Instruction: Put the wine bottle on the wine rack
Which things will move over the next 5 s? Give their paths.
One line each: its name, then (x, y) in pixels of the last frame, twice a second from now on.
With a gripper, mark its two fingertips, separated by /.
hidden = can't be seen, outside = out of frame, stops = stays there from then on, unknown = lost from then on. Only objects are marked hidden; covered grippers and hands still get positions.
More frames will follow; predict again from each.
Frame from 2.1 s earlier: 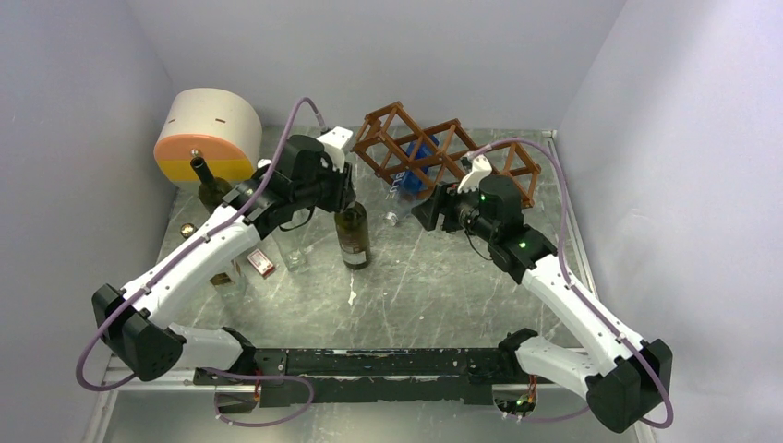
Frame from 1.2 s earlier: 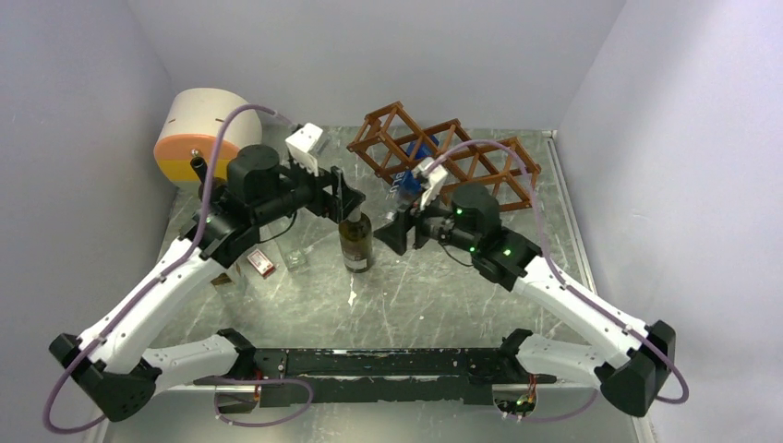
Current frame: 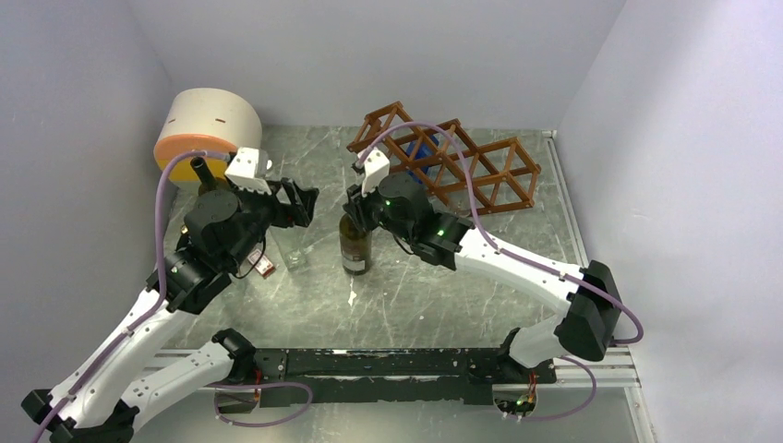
olive-green labelled wine bottle: (355, 237) (373, 226) (377, 224) (377, 233) (384, 230) (391, 215) (393, 207) (395, 201) (400, 196) (405, 191) (421, 188)
robot's left gripper: (281, 182)/(316, 188) (335, 219)/(356, 245) (361, 226)/(376, 255) (379, 234)/(383, 266) (386, 224)/(386, 258) (377, 197)/(378, 229) (388, 174)/(387, 202) (395, 177)/(389, 203) (394, 178)/(387, 205) (393, 168)/(390, 201) (378, 156)/(392, 196)
robot's right gripper: (346, 204)/(355, 198) (375, 190)/(385, 186) (385, 185)/(395, 181) (384, 197)/(393, 191) (391, 201)/(418, 184) (405, 193)/(439, 181) (419, 232)/(446, 219) (411, 244)/(433, 232) (412, 246)/(424, 240) (421, 238)/(432, 234) (439, 223)/(451, 221)

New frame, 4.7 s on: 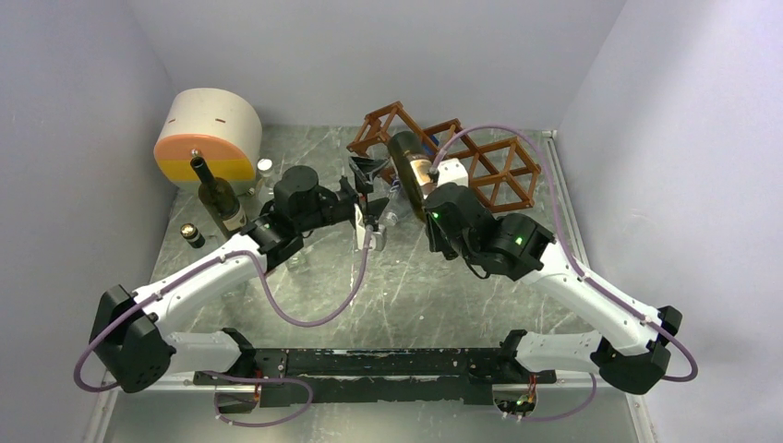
olive-green labelled wine bottle: (417, 181) (424, 193) (430, 205) (436, 207) (441, 203) (442, 192) (445, 175) (446, 162) (447, 158) stops
robot's left gripper: (390, 164)/(390, 200) (362, 146)/(389, 178) (347, 180)/(378, 189) (353, 204)/(378, 215) (346, 204)/(375, 211) (345, 204)/(374, 211) (344, 202)/(373, 209) (342, 202)/(371, 209) (339, 198)/(369, 204) (339, 198)/(369, 204) (333, 193)/(364, 201)
robot's right gripper: (430, 229)/(442, 226) (437, 236)/(449, 234) (435, 252)/(446, 250) (445, 255)/(456, 255) (434, 244)/(444, 245) (434, 227)/(444, 230) (429, 212)/(438, 215) (429, 198)/(438, 201) (432, 192)/(442, 196) (430, 184)/(448, 191) (432, 171)/(454, 179)

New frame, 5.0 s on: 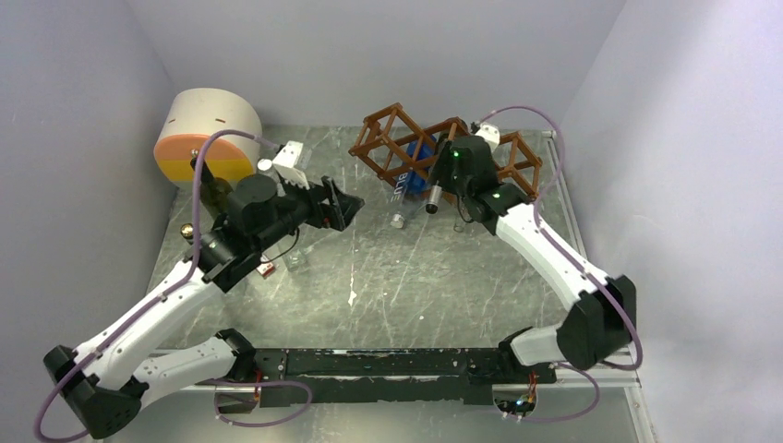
clear round glass bottle: (288, 240) (288, 240) (288, 240) (288, 240) (303, 243) (356, 231) (373, 225) (369, 230) (366, 234) (353, 224) (344, 231)
robot's left gripper: (332, 190)/(362, 200) (326, 171)/(355, 199) (234, 156)/(278, 179) (211, 163)/(258, 175) (222, 165)/(268, 176) (276, 181)/(315, 200) (341, 231)/(361, 261) (351, 225)/(368, 257) (364, 241)/(370, 265) (348, 212)/(356, 238) (331, 217)/(334, 240)
robot's right gripper: (432, 169)/(455, 177) (396, 185)/(414, 182) (303, 227)/(320, 216) (261, 217)/(277, 205) (278, 213)/(286, 207) (353, 196)/(363, 191) (384, 198)/(394, 193) (380, 212)/(388, 205) (375, 220)/(382, 211) (374, 220)/(395, 201) (373, 223)/(397, 207)

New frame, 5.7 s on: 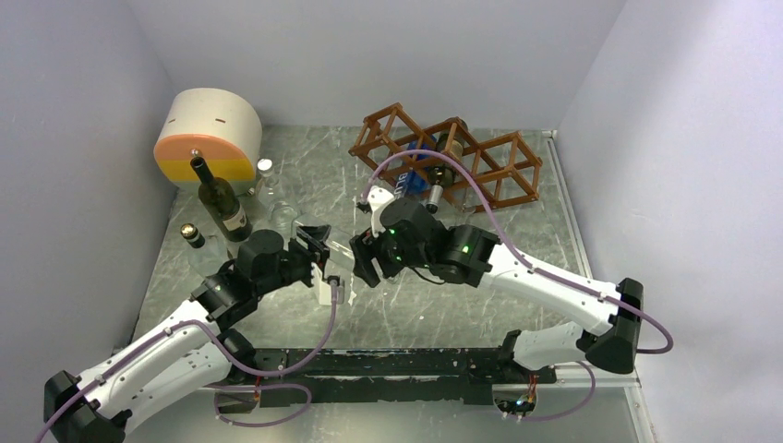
clear round glass bottle: (335, 252) (336, 255) (338, 258) (338, 258) (345, 251) (380, 215) (394, 196) (388, 188) (383, 178) (380, 167) (382, 158)
robot's left gripper: (330, 229)/(329, 250) (330, 235)/(327, 256) (329, 239)/(327, 260) (329, 241)/(327, 262) (334, 224)/(333, 259) (324, 204)/(337, 242) (308, 173)/(344, 191) (302, 187)/(338, 201) (297, 189)/(333, 203) (299, 190)/(335, 204) (291, 182)/(329, 196)
robot's right gripper: (355, 271)/(377, 253) (348, 283)/(368, 265) (347, 289)/(366, 272) (350, 288)/(365, 273) (358, 275)/(376, 260) (378, 244)/(401, 235) (390, 222)/(413, 220) (374, 219)/(396, 219) (371, 202)/(392, 205) (368, 186)/(388, 192) (367, 176)/(386, 182)

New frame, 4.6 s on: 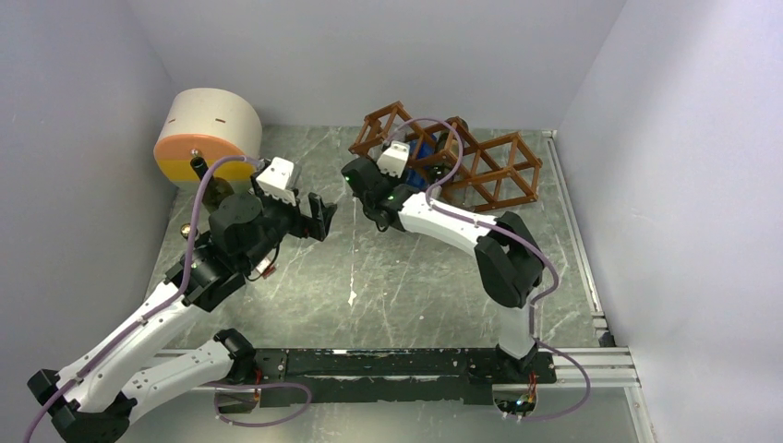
clear round glass bottle: (380, 164) (382, 156) (384, 150) stops
square clear bottle with gold cap: (217, 264) (217, 264) (217, 264) (217, 264) (217, 264) (217, 264) (217, 264) (217, 264) (217, 264) (230, 266) (271, 271)
robot's left gripper: (299, 190)/(335, 204) (290, 183)/(328, 196) (290, 184)/(328, 197) (293, 183)/(331, 195) (292, 177)/(330, 189) (263, 161)/(305, 174) (223, 154)/(268, 167) (179, 146)/(228, 158) (181, 148)/(230, 160) (179, 149)/(228, 160) (176, 153)/(225, 162)
robot's right gripper: (368, 183)/(388, 189) (368, 175)/(388, 182) (373, 166)/(392, 173) (365, 166)/(389, 174) (365, 152)/(393, 160) (344, 151)/(370, 146) (264, 188)/(285, 171) (201, 248)/(211, 219) (182, 247)/(190, 224) (193, 244)/(197, 233) (249, 249)/(253, 238)

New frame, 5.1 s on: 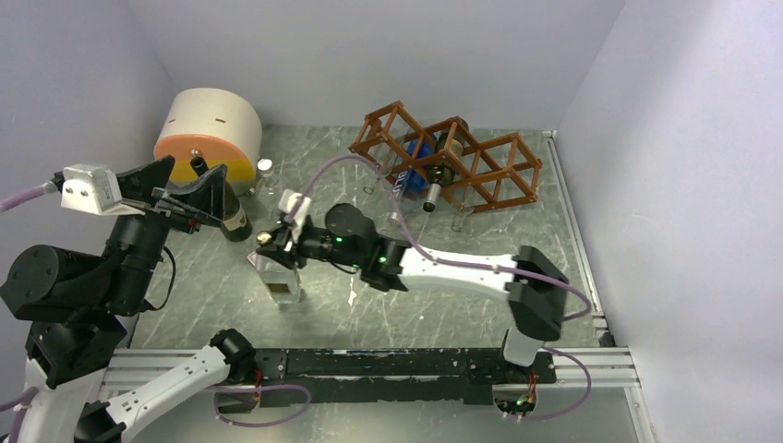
square clear bottle with gold cap: (278, 272) (346, 260) (370, 256) (373, 253) (374, 250) (374, 242) (376, 228) (385, 220) (389, 222) (388, 227) (389, 230)
robot's left gripper: (175, 154)/(225, 162) (246, 184)/(289, 194) (314, 234)/(342, 251) (348, 242)/(368, 268) (362, 242)/(379, 271) (367, 242)/(379, 264) (369, 207)/(379, 232) (376, 200)/(380, 225) (382, 205)/(384, 229) (382, 213)/(381, 236) (381, 215)/(381, 238)
robot's right gripper: (257, 247)/(262, 236) (329, 228)/(338, 220) (364, 214)/(375, 210) (373, 213)/(384, 210) (371, 208)/(382, 205) (377, 208)/(392, 206) (417, 190)/(443, 188) (404, 213)/(439, 206) (390, 223)/(422, 214) (388, 239)/(417, 226) (384, 244)/(415, 227)

